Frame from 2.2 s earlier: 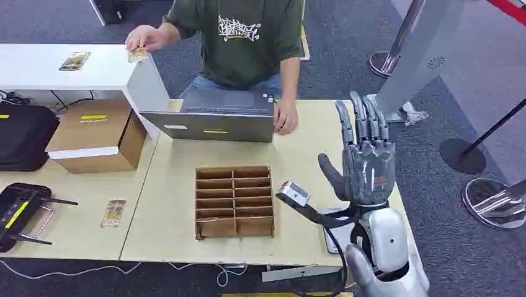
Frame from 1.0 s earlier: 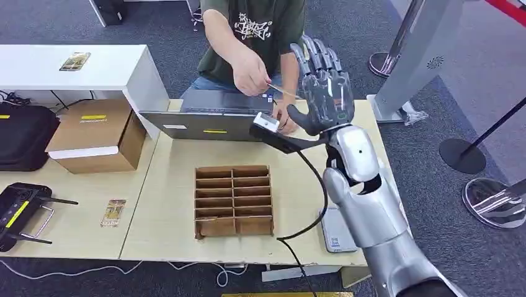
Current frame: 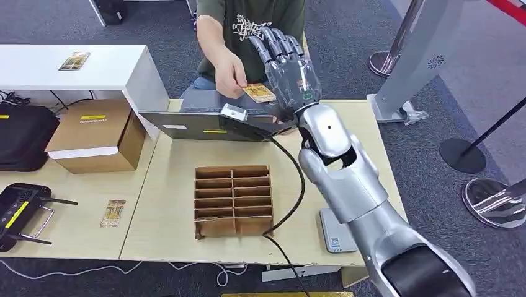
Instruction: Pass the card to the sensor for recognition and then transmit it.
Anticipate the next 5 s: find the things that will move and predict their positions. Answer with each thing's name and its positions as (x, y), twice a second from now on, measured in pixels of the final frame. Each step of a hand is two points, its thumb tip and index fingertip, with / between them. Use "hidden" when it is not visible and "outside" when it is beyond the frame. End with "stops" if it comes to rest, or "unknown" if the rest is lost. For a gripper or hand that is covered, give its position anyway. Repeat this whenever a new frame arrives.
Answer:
gold printed card: (259, 93) (270, 94) (280, 92) (283, 94) (283, 95) (284, 84) (285, 85) (290, 86) (307, 87) (343, 120) (370, 164)
robot hand: (267, 105)/(252, 38) (283, 106)/(274, 47) (287, 101)/(281, 52) (288, 102)/(281, 53) (288, 102)/(282, 56) (287, 89)/(285, 72) (286, 90)/(286, 78) (295, 91)/(297, 78) (315, 92)/(319, 78) (352, 125)/(357, 113) (379, 170)/(383, 158)
human hand on the left: (245, 85)/(241, 92) (255, 86)/(252, 93) (266, 85)/(263, 93) (269, 88)/(265, 95) (270, 89)/(266, 96) (272, 85)/(268, 92) (224, 79)/(220, 89) (189, 85)/(185, 96) (186, 99)/(181, 106) stops

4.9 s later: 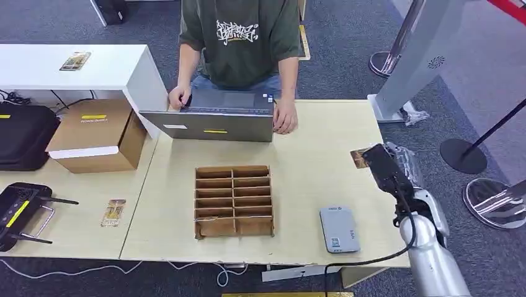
gold printed card: (369, 157) (372, 194) (362, 199) (351, 204) (345, 211) (349, 221) (359, 220) (378, 207) (395, 195) (405, 184) (411, 184)
robot hand: (379, 162)/(383, 151) (381, 199)/(385, 188) (370, 204)/(375, 193) (359, 209)/(364, 199) (353, 216)/(358, 206) (357, 225)/(362, 215) (366, 225)/(373, 216) (385, 214)/(394, 205) (401, 202)/(413, 195) (408, 190)/(424, 185) (412, 190)/(428, 187)
human hand on the left: (185, 99)/(181, 106) (185, 99)/(181, 106) (185, 99)/(181, 106) (185, 99)/(181, 106) (185, 99)/(181, 106) (185, 99)/(181, 106) (185, 99)/(181, 106) (185, 99)/(181, 106) (185, 99)/(181, 106) (185, 99)/(181, 106) (189, 87)/(184, 94)

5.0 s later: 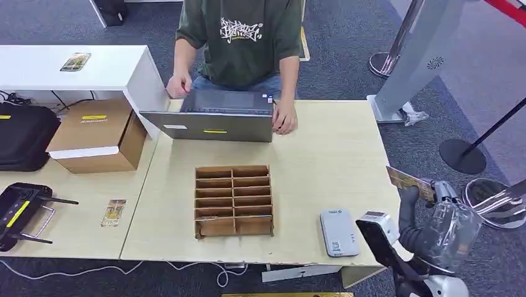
gold printed card: (411, 184) (409, 181) hidden hidden hidden hidden (255, 40) (155, 37) (128, 54) stops
robot hand: (412, 190)/(428, 187) (409, 187)/(425, 183) (384, 151)/(395, 145) (353, 107)/(358, 97) (322, 62)/(321, 50) (308, 57)/(303, 37) (299, 61)/(290, 31) (308, 98)/(311, 46) (340, 142)/(373, 96) (362, 187)/(415, 151) (369, 200)/(429, 165)
human hand on the left: (189, 87)/(184, 94) (215, 79)/(211, 86) (244, 68)/(241, 76) (274, 56)/(271, 65) (304, 43)/(302, 54) (286, 39)/(285, 49) (255, 36)/(255, 46) (160, 26)/(152, 33) (149, 49)/(142, 55) (192, 80)/(189, 88) (183, 99)/(181, 107)

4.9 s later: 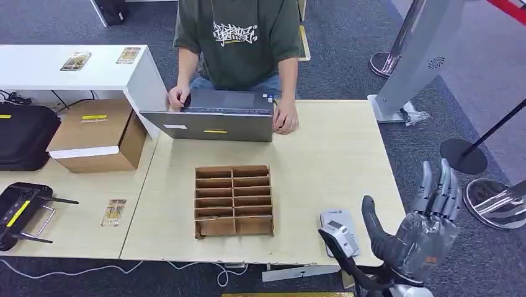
robot hand: (367, 199)/(427, 163) (373, 205)/(437, 171) (376, 208)/(445, 176) (376, 208)/(445, 176) (378, 208)/(447, 174) (378, 208)/(448, 175) (385, 215)/(450, 180) (385, 214)/(452, 180) (344, 225)/(377, 178) (312, 230)/(330, 180) (282, 233)/(290, 183)

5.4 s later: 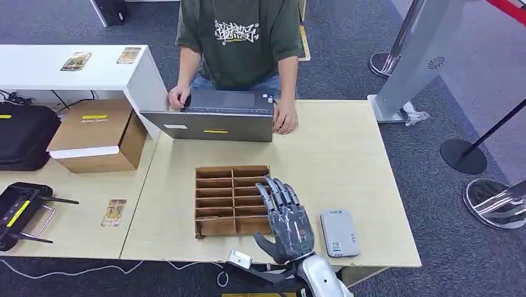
robot hand: (257, 235)/(258, 185) (263, 240)/(258, 194) (264, 239)/(256, 194) (262, 242)/(252, 197) (264, 240)/(254, 196) (270, 236)/(259, 191) (275, 234)/(265, 189) (278, 232)/(268, 187) (278, 226)/(268, 182) (276, 228)/(269, 182) (272, 229)/(267, 182)

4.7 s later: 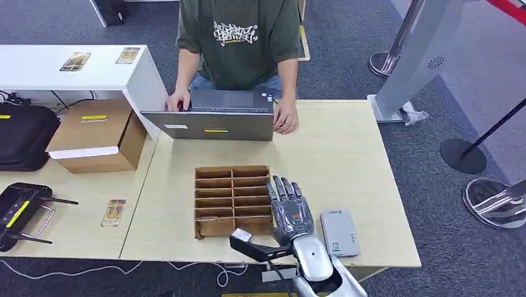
robot hand: (275, 231)/(269, 185) (269, 227)/(265, 180) (263, 224)/(259, 177) (259, 234)/(254, 187) (259, 244)/(253, 195) (255, 242)/(250, 193) (257, 240)/(252, 192) (266, 242)/(260, 194) (271, 243)/(265, 195) (271, 241)/(265, 194) (271, 236)/(267, 189)
human hand on the right: (275, 119)/(275, 128) (275, 119)/(275, 128) (275, 119)/(275, 128) (275, 119)/(275, 128) (275, 119)/(275, 128) (275, 119)/(275, 128) (275, 119)/(275, 128) (275, 119)/(275, 128) (275, 119)/(276, 128) (277, 120)/(279, 129) (279, 131)/(284, 138)

